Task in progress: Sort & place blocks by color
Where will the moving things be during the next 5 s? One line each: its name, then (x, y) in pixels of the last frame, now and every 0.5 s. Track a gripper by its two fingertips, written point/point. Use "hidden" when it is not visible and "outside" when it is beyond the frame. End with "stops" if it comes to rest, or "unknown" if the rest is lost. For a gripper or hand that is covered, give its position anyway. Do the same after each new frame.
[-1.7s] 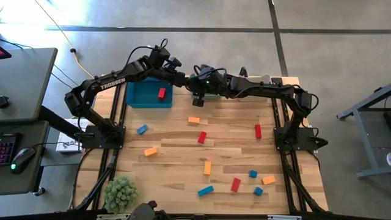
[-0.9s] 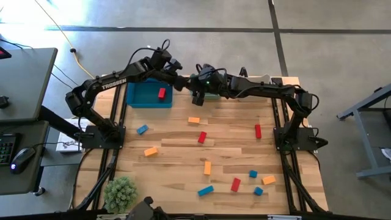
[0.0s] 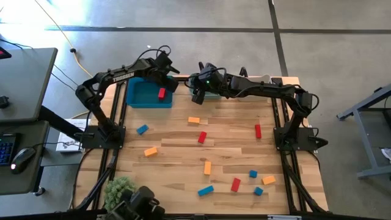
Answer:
robot's left gripper: (166, 84)/(169, 86) (165, 86)/(168, 88) (164, 86)/(170, 89) (168, 85)/(173, 89) (171, 85)/(176, 89) (171, 95)/(176, 99) (174, 101)/(178, 106) stops
robot's right gripper: (191, 85)/(195, 77) (192, 87)/(197, 79) (200, 94)/(206, 87) (197, 105)/(200, 97) (204, 126)/(205, 118) (211, 149)/(204, 142) (212, 161)/(203, 156) (210, 167)/(201, 164) (211, 169)/(202, 165) (210, 168)/(204, 166) (208, 162)/(204, 160)

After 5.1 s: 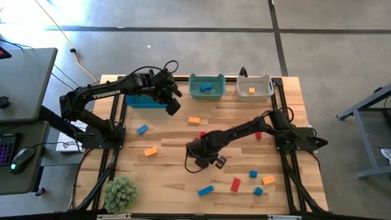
robot's left gripper: (174, 100)/(178, 106) (172, 96)/(176, 102) (171, 86)/(176, 92) (174, 76)/(178, 82) (176, 67)/(181, 73) (177, 61)/(182, 66) (179, 64)/(184, 69) (179, 64)/(184, 69) (178, 65)/(183, 70) (166, 78)/(171, 82) (157, 91)/(163, 96)
robot's right gripper: (207, 160)/(204, 157) (206, 140)/(204, 137) (203, 115)/(202, 111) (212, 89)/(213, 85) (226, 81)/(228, 78) (245, 85)/(248, 82) (249, 91)/(253, 89) (249, 90)/(253, 88) (249, 90)/(253, 87) (247, 84)/(254, 80) (242, 76)/(249, 73)

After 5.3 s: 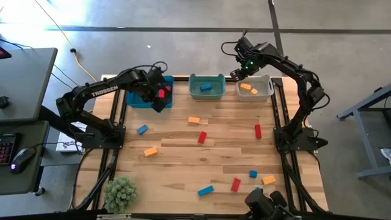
blue block: (142, 130) (142, 130) (142, 130) (142, 130) (142, 130) hidden hidden hidden (189, 94) (196, 82) (197, 83)
robot's left gripper: (152, 101)/(159, 106) (148, 113)/(154, 118) (139, 123)/(145, 128) (136, 128)/(142, 133) (138, 129)/(144, 134) (140, 130)/(144, 134) (146, 131)/(149, 133) (171, 118)/(173, 120) (190, 97)/(191, 99) (198, 81)/(199, 83) (196, 85)/(198, 87)
robot's right gripper: (239, 78)/(246, 75) (236, 84)/(242, 79) (235, 86)/(240, 80) (234, 86)/(240, 81) (234, 85)/(240, 80) (234, 85)/(240, 80) (233, 85)/(239, 79) (233, 84)/(239, 79) (232, 84)/(239, 80) (230, 83)/(236, 79) (225, 84)/(232, 81)

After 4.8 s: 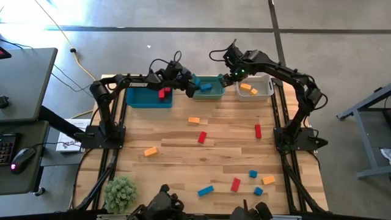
robot's left gripper: (197, 86)/(199, 88) (195, 84)/(198, 88) (194, 78)/(197, 83) (187, 80)/(191, 86) (186, 92)/(189, 98) (186, 104)/(189, 111) (186, 108)/(189, 115) stops
robot's right gripper: (227, 83)/(234, 79) (221, 90)/(228, 86) (215, 105)/(220, 100) (217, 124)/(221, 117) (230, 146)/(232, 137) (247, 162)/(248, 152) (265, 175)/(263, 165) (270, 184)/(267, 175) (270, 187)/(267, 177) (269, 184)/(268, 180) (267, 188)/(266, 184)

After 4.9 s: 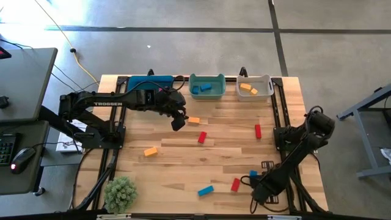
long orange block: hidden hidden (236, 111) hidden hidden hidden hidden hidden (261, 92) stops
robot's left gripper: (186, 110)/(188, 117) (186, 109)/(189, 117) (186, 108)/(189, 115) (186, 90)/(190, 97) (182, 76)/(187, 83) (180, 70)/(185, 77) (182, 70)/(187, 77) (182, 71)/(187, 78) (183, 75)/(188, 81) (188, 84)/(193, 90) (187, 91)/(194, 96)
robot's right gripper: (269, 187)/(268, 183) (249, 175)/(250, 171) (235, 135)/(237, 132) (237, 88)/(241, 86) (255, 76)/(258, 75) (258, 85)/(261, 86) (258, 86)/(264, 87) (249, 83)/(254, 83) (239, 70)/(244, 69) (238, 68)/(243, 67) (235, 74)/(239, 73)

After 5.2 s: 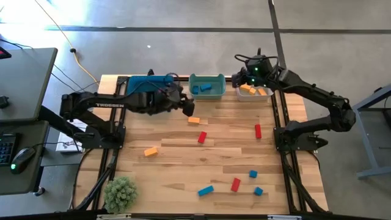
robot's left gripper: (187, 94)/(194, 99) (192, 114)/(199, 117) (196, 129)/(203, 132) (201, 130)/(208, 134) (200, 131)/(207, 135) (200, 134)/(207, 138) (200, 134)/(203, 137) (202, 136)/(204, 139) (191, 106)/(193, 109) (165, 86)/(168, 88) (156, 90)/(159, 92)
robot's right gripper: (233, 76)/(238, 74) (236, 81)/(241, 80) (241, 85)/(246, 83) (242, 86)/(247, 84) (242, 87)/(247, 85) (242, 86)/(247, 84) (242, 86)/(247, 84) (241, 88)/(246, 86) (240, 92)/(245, 90) (242, 98)/(246, 97) (241, 99)/(246, 99)

